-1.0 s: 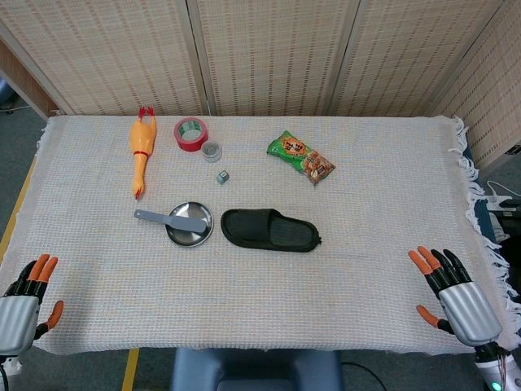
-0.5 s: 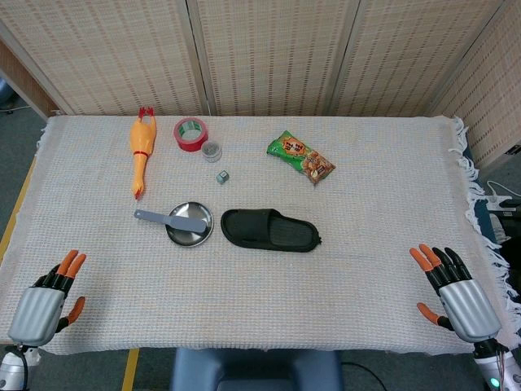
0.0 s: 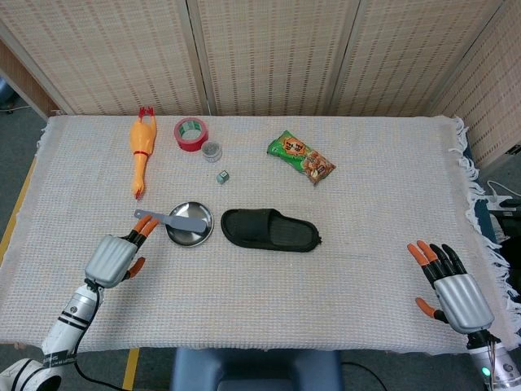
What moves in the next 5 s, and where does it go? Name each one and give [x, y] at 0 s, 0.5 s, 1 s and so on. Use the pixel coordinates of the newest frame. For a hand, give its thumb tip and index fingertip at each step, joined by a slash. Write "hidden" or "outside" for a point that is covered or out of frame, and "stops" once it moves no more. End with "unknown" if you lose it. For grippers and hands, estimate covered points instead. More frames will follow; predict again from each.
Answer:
grey brush with handle: [171, 221] [171, 221] [171, 221] [170, 221] [168, 222] [166, 220] [168, 218] [178, 215] [201, 218] [217, 221] [216, 216]
left robot hand: [143, 259]/[156, 220] [166, 242]/[181, 208] [177, 239]/[190, 212] [183, 236]/[192, 214] [182, 234]/[190, 215] [181, 232]/[188, 214] [183, 230]/[191, 212] [193, 227]/[202, 207] [216, 232]/[225, 211] [231, 234]/[240, 215] [230, 230]/[239, 210]
right robot hand: [418, 300]/[409, 245] [420, 295]/[412, 241] [420, 294]/[412, 240] [421, 292]/[415, 239] [420, 292]/[412, 238] [402, 286]/[390, 237] [344, 263]/[318, 232] [320, 261]/[294, 236] stops

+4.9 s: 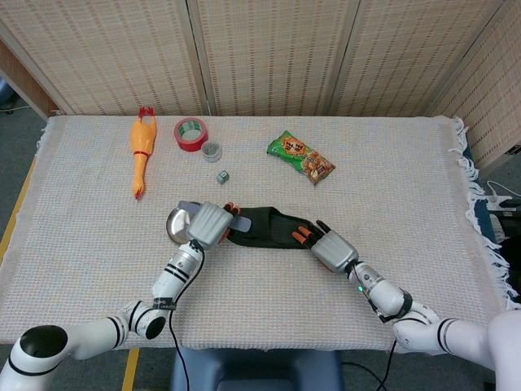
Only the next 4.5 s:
grey brush with handle: [215, 216] [220, 218] [226, 218] [219, 214] [208, 213] [189, 216] [175, 219] stops
left robot hand: [229, 230]/[238, 210] [234, 231]/[243, 212] [239, 231]/[248, 210] [232, 227]/[241, 208] [221, 226]/[230, 206] [202, 229]/[211, 210] [188, 234]/[199, 210] [184, 239]/[202, 205] [136, 263]/[143, 224] [71, 293]/[62, 248]
right robot hand: [319, 258]/[293, 234] [321, 257]/[295, 233] [321, 257]/[295, 233] [322, 257]/[297, 232] [324, 257]/[299, 232] [326, 257]/[300, 234] [329, 261]/[300, 232] [346, 268]/[313, 226] [383, 287]/[360, 238] [417, 309]/[405, 254]

